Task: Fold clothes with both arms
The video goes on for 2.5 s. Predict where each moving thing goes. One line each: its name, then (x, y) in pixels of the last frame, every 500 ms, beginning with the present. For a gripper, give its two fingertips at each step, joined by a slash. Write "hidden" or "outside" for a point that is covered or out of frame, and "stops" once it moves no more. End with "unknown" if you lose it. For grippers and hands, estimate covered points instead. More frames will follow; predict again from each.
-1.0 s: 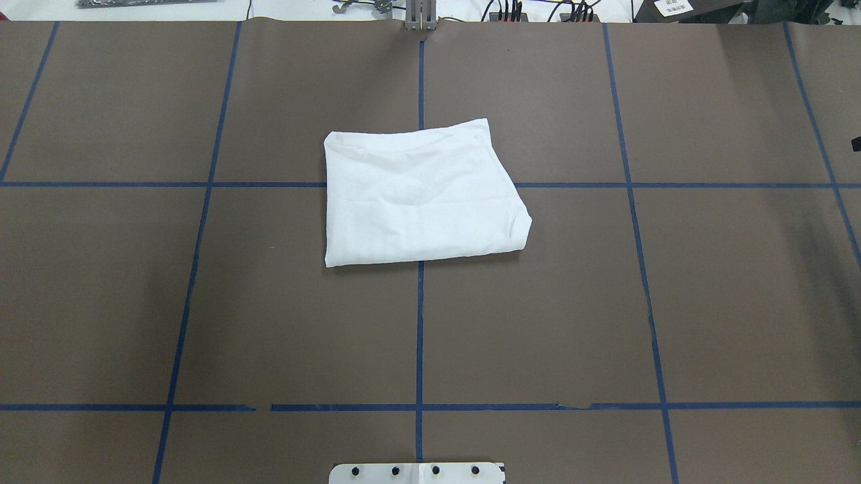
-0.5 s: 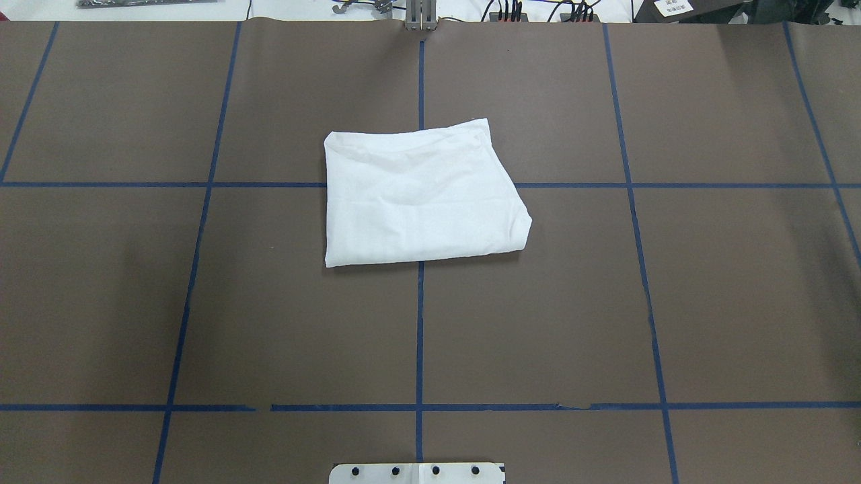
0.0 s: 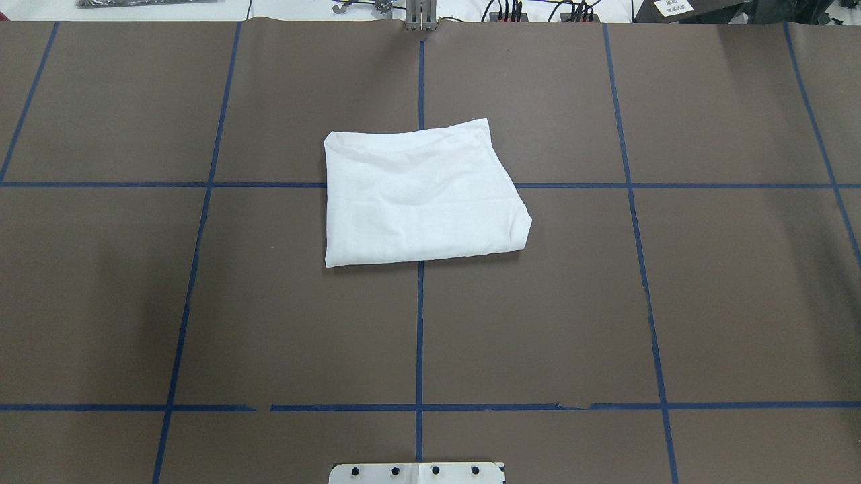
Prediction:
robot's right gripper: outside (849, 137)/outside (844, 131)/outside (841, 122)/outside (842, 125)/outside (843, 129)/outside

